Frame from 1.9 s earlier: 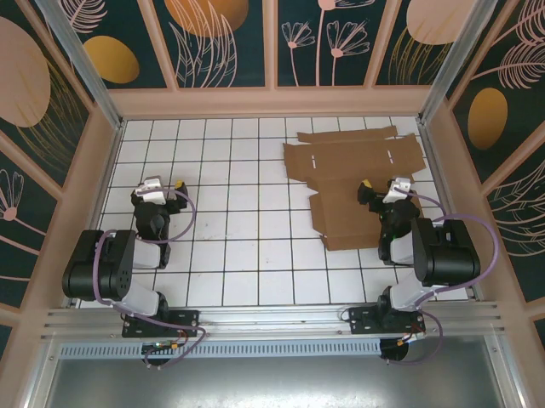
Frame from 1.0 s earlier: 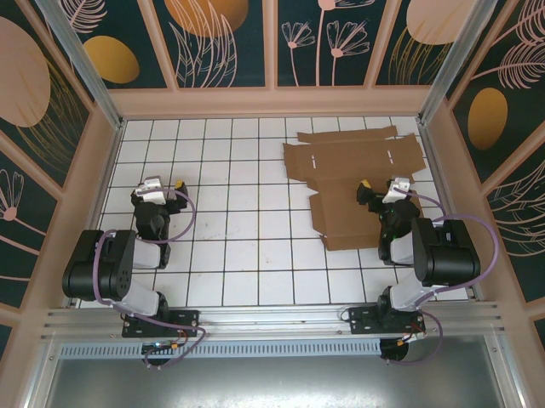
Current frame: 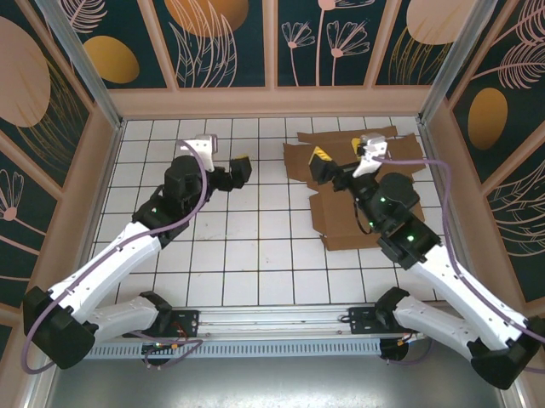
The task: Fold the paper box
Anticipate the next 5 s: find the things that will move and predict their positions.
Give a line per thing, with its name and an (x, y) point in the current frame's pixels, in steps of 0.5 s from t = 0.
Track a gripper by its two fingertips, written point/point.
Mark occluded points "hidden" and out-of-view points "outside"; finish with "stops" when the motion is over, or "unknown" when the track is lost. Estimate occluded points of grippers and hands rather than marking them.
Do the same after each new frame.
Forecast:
brown cardboard box blank: (359, 189) (359, 189) (351, 191) (324, 206) (323, 204) (304, 204) (297, 204) (289, 202) (280, 201) (277, 199) (277, 196)
robot's left gripper: (214, 155)/(245, 157) (221, 199)/(246, 191) (211, 189)/(238, 183) (248, 195)/(257, 194) (292, 222)/(292, 222) (261, 200)/(261, 200) (278, 196)/(280, 196) (258, 212)/(259, 212) (256, 211)/(257, 211) stops
robot's right gripper: (317, 149)/(352, 142) (319, 204)/(339, 205) (315, 218)/(317, 218) (304, 190)/(309, 191) (340, 202)/(354, 206) (305, 222)/(319, 225) (324, 174)/(347, 182) (344, 179)/(368, 187) (332, 196)/(350, 203) (333, 196)/(336, 196) (334, 194)/(335, 194)

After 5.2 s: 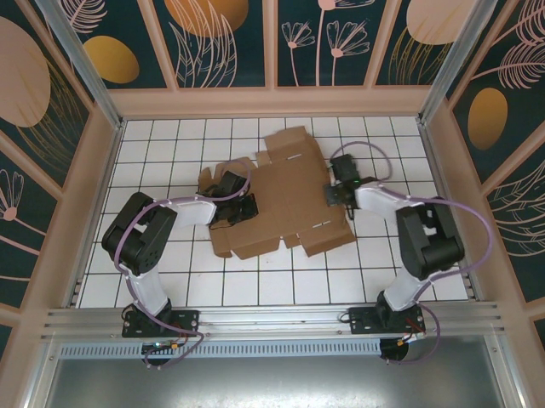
brown cardboard box blank: (278, 195) (279, 195) (279, 194) (280, 193) (280, 191) (284, 185) (290, 171) (292, 184) (286, 185) (280, 183) (282, 180)
robot's left gripper: (254, 211)/(255, 211) (255, 212)/(255, 211) (252, 210)/(252, 210) (251, 209)/(251, 208) (250, 207)/(250, 207) (247, 207)/(248, 207) (241, 201)/(244, 199) (247, 207)/(249, 206) (245, 214)/(247, 213) (234, 166)/(243, 162) (238, 174)/(246, 169)
robot's right gripper: (336, 193)/(337, 192) (336, 192)/(347, 196) (330, 188)/(336, 194) (329, 188)/(338, 195) (328, 194)/(332, 197) (339, 175)/(340, 176) (329, 153)/(331, 152) (308, 166)/(309, 165) (295, 181)/(296, 179) (299, 156)/(300, 154) (304, 159)/(306, 157)

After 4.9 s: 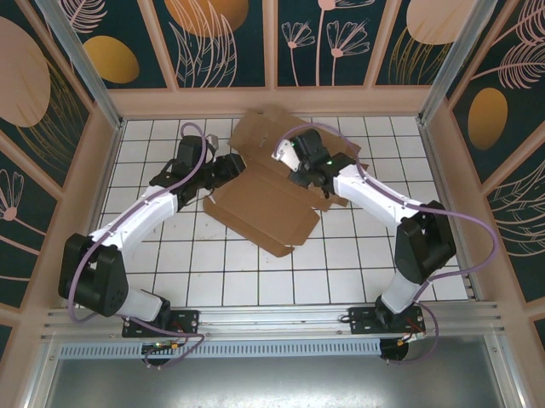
brown cardboard box blank: (282, 179) (281, 184) (285, 187) (281, 186) (290, 198) (287, 207) (273, 219) stops
robot's left gripper: (233, 170)/(243, 164) (254, 217)/(260, 214) (235, 205)/(240, 203) (230, 202)/(234, 200) (256, 228)/(261, 227) (279, 244)/(286, 244) (286, 195)/(294, 195) (266, 182)/(269, 181) (250, 189)/(252, 188) stops
robot's right gripper: (300, 166)/(301, 165) (317, 169)/(319, 169) (306, 210)/(310, 210) (333, 179)/(349, 184) (317, 183)/(331, 186) (288, 176)/(300, 175) (277, 185)/(290, 183) (313, 142)/(327, 145) (299, 145)/(312, 147) (302, 150)/(305, 150) (287, 152)/(289, 151)

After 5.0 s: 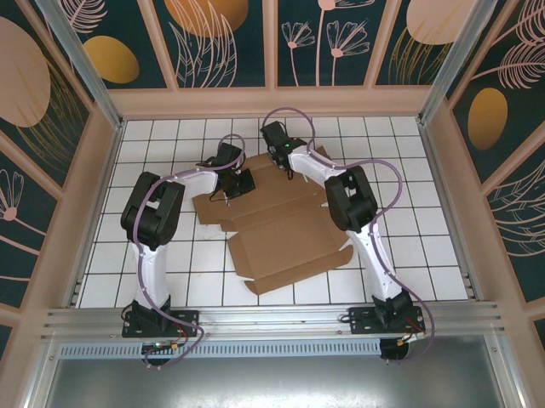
brown cardboard box blank: (274, 218) (275, 215) (276, 214) (277, 213) (278, 209) (284, 201) stops
robot's left gripper: (250, 188)/(252, 187) (252, 183)/(255, 182) (258, 177)/(261, 176) (259, 177)/(262, 176) (256, 178)/(261, 176) (246, 180)/(250, 178) (251, 185)/(254, 183) stops
robot's right gripper: (287, 152)/(289, 151) (296, 156)/(310, 151) (335, 151)/(350, 155) (319, 166)/(326, 170) (327, 174)/(329, 175) (332, 160)/(333, 160) (302, 166)/(305, 163) (307, 162)/(315, 158) (332, 159)/(332, 159) (319, 168)/(326, 162) (338, 171)/(356, 174)

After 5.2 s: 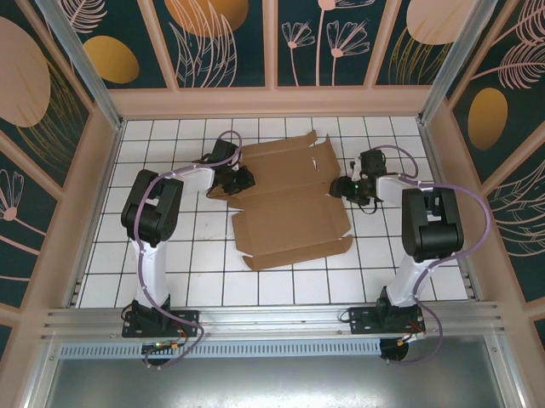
robot's left gripper: (250, 185)/(253, 184) (250, 185)/(253, 184) (250, 185)/(253, 184) (249, 184)/(252, 183) (235, 169)/(242, 165) (213, 149)/(227, 141) (218, 151)/(230, 146) (217, 152)/(229, 147) (226, 151)/(236, 144) (238, 149)/(247, 143) (222, 146)/(233, 138)
robot's right gripper: (332, 191)/(347, 196) (328, 186)/(336, 189) (317, 185)/(323, 185) (313, 179)/(328, 175) (291, 183)/(311, 179) (288, 188)/(308, 185) (289, 192)/(309, 190) (289, 192)/(308, 190) (288, 193)/(305, 191) (286, 192)/(302, 190) (279, 196)/(303, 189)

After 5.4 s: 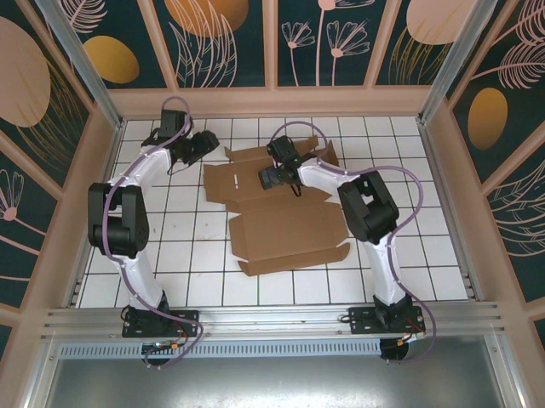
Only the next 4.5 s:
robot's left gripper: (201, 152)/(214, 143) (198, 177)/(211, 166) (213, 181)/(220, 173) (225, 174)/(228, 173) (246, 171)/(256, 169) (238, 169)/(254, 166) (216, 189)/(229, 185) (223, 204)/(234, 201) (240, 191)/(248, 189) (223, 179)/(231, 176)

